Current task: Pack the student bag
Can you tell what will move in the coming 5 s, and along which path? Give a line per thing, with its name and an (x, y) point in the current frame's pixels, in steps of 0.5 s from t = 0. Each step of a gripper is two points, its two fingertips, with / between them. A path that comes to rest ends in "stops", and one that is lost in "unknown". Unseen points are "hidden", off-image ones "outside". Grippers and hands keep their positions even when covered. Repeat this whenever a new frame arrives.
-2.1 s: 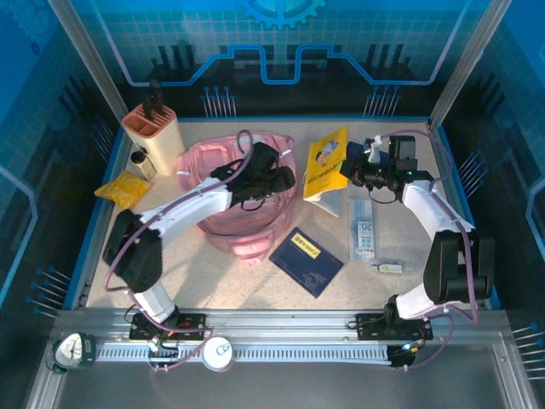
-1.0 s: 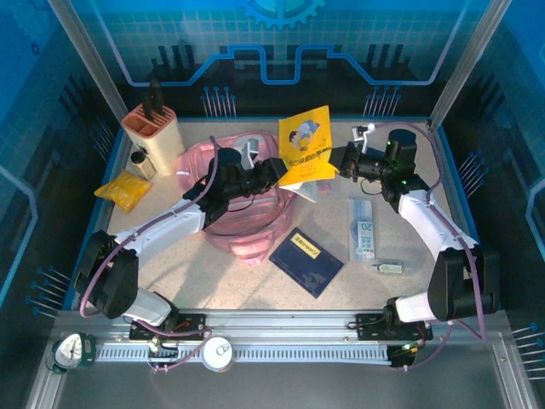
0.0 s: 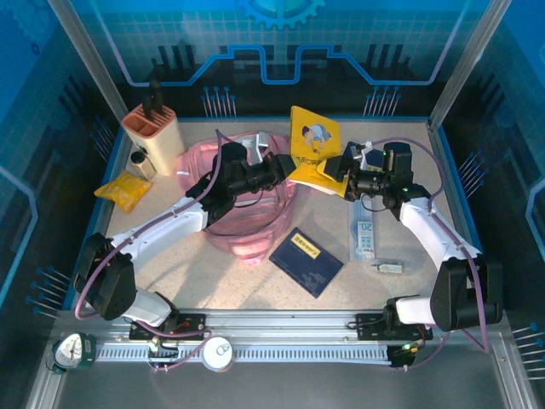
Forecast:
yellow picture book: (316, 151) (314, 149) (310, 151) (316, 161) (326, 173) (331, 178) (332, 182) (311, 198) (272, 208) (251, 181) (251, 179)
robot's left gripper: (297, 163)/(299, 162) (297, 162)/(299, 161) (290, 168)/(291, 166) (273, 181)/(285, 178) (244, 208)/(264, 219) (247, 204)/(260, 217) (258, 191)/(259, 191) (254, 159)/(254, 159) (254, 151)/(254, 151) stops
robot's right gripper: (318, 169)/(327, 184) (320, 166)/(323, 182) (324, 173)/(326, 179) (329, 179)/(330, 180) (339, 192)/(340, 193) (341, 195)/(342, 196) (344, 198)/(345, 199) (328, 214)/(330, 215) (286, 225)/(287, 226) (262, 195)/(264, 196) (268, 203)/(281, 204)

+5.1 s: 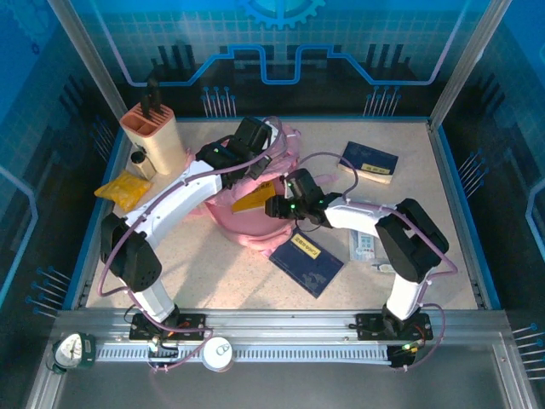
navy book with long yellow label: (307, 262) (307, 262) (307, 262) (307, 262) (307, 262) (307, 262) (334, 253) (336, 253) (327, 255) stops
robot's left gripper: (253, 153)/(253, 153) (251, 153)/(252, 153) (252, 165)/(262, 172) (247, 231)/(268, 231) (272, 277)/(289, 269) (277, 275)/(289, 270) (311, 252)/(322, 249) (310, 247)/(321, 244) (297, 247)/(309, 244) (300, 250)/(311, 248) (302, 253)/(312, 252)
robot's right gripper: (268, 208)/(277, 208) (261, 202)/(267, 202) (283, 217)/(309, 210) (309, 243)/(335, 241) (311, 249)/(334, 250) (323, 260)/(341, 263) (332, 266)/(352, 272) (339, 247)/(361, 255) (327, 266)/(348, 270) (332, 260)/(348, 264) (330, 261)/(344, 265)

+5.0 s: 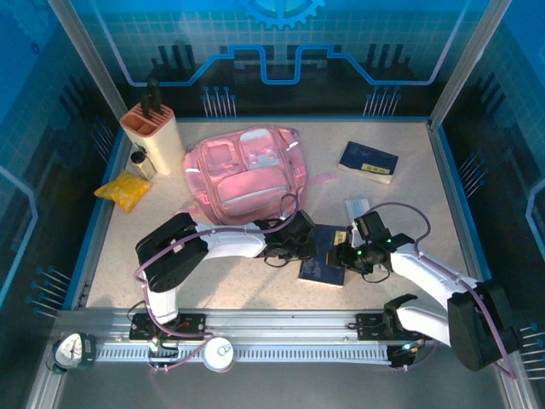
navy book with long yellow label: (324, 255) (323, 253) (321, 248) (320, 230) (310, 209) (304, 201) (303, 198) (302, 195) (315, 198) (322, 201) (307, 204)
robot's left gripper: (302, 253)/(312, 252) (300, 254)/(310, 253) (300, 253)/(311, 252) (285, 230)/(303, 226) (275, 215)/(290, 209) (288, 205)/(290, 204) (290, 200)/(291, 199) (288, 202)/(289, 202) (259, 195)/(277, 195) (257, 197)/(274, 211) (266, 197)/(268, 199)
robot's right gripper: (330, 261)/(344, 265) (334, 258)/(343, 262) (335, 254)/(337, 255) (337, 237)/(338, 238) (324, 215)/(324, 216) (320, 210)/(320, 211) (314, 208)/(320, 216) (314, 211)/(315, 213) (328, 212)/(329, 213) (337, 213)/(337, 214) (337, 214)/(338, 215)

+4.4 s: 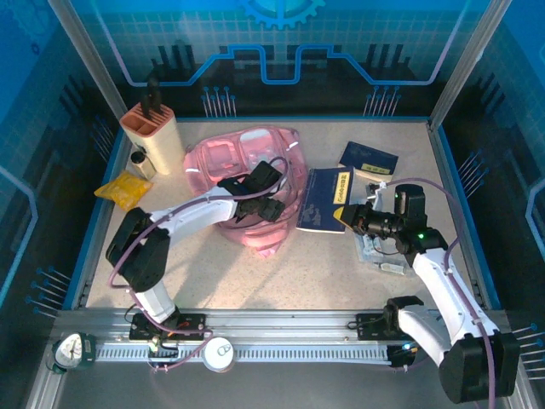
navy book with long yellow label: (325, 200) (310, 203) (295, 206) (280, 210) (269, 199) (257, 187) (255, 174) hidden hidden hidden hidden
robot's left gripper: (257, 196)/(275, 208) (264, 198)/(269, 202) (264, 178)/(264, 179) (256, 158)/(256, 158) (255, 157)/(255, 157) (254, 158)/(255, 159) (254, 158)/(254, 159) (255, 176)/(255, 177) (262, 198)/(277, 209) (278, 205)/(299, 206) (281, 209)/(303, 206)
robot's right gripper: (336, 214)/(336, 215) (337, 215)/(337, 215) (335, 219)/(336, 220) (290, 219)/(291, 220) (263, 197)/(270, 201) (273, 218)/(278, 219) (265, 202)/(268, 202) (291, 209)/(301, 208) (343, 184)/(354, 188) (362, 156)/(371, 163) (363, 158)/(371, 166)

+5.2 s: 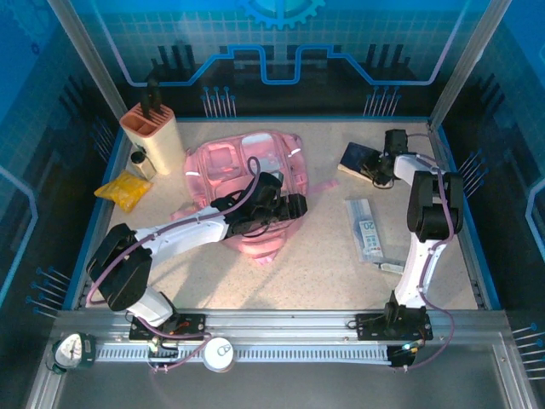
navy book with short yellow label: (366, 164) (349, 175) (342, 176) (342, 176) (342, 179) (341, 186) (342, 192) (347, 197) (347, 196) (346, 194) (344, 192)
clear ruler set case: (364, 231) (357, 234) (353, 237) (353, 237) (351, 238) (348, 241) (345, 243) stops
robot's left gripper: (282, 209)/(303, 205) (278, 217)/(299, 212) (277, 214)/(297, 210) (279, 215)/(299, 210) (277, 219)/(297, 214) (282, 220)/(300, 215) (310, 225)/(323, 221) (323, 203)/(336, 200) (320, 204)/(325, 204) (318, 207)/(321, 206) (315, 206)/(318, 205)
robot's right gripper: (361, 167)/(370, 175) (334, 176)/(342, 184) (334, 171)/(349, 179) (332, 183)/(352, 185) (331, 191)/(350, 197) (329, 187)/(345, 196) (344, 205)/(354, 211) (350, 209)/(361, 218) (350, 208)/(362, 219) (347, 205)/(360, 218) (344, 199)/(352, 209)

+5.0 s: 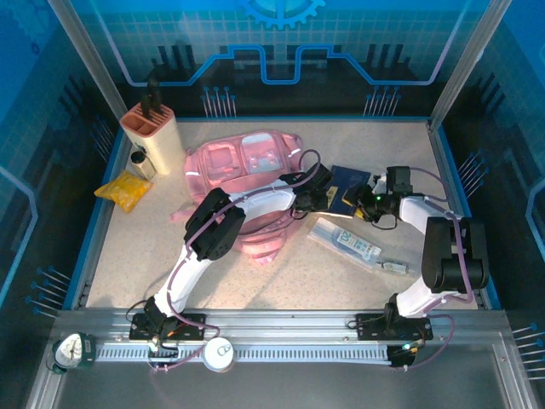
navy book with short yellow label: (344, 192) (342, 176) (340, 161) (317, 153) (315, 153) (309, 155) (284, 155) (292, 168) (298, 179) (305, 180) (330, 184)
robot's left gripper: (315, 206)/(318, 205) (312, 203)/(320, 203) (298, 173)/(316, 159) (312, 190)/(321, 169) (309, 171)/(311, 160) (304, 165)/(304, 163) (271, 165)/(272, 163) (278, 185)/(279, 184) (282, 188)/(283, 187) (281, 190)/(288, 186) (254, 197)/(274, 201)
robot's right gripper: (344, 199)/(352, 209) (348, 202)/(349, 203) (343, 179)/(344, 180) (319, 172)/(319, 174) (316, 177)/(316, 178) (315, 172)/(321, 180) (344, 170)/(354, 184) (334, 169)/(336, 180) (328, 173)/(328, 176) (334, 172)/(334, 173) (362, 183)/(362, 184)

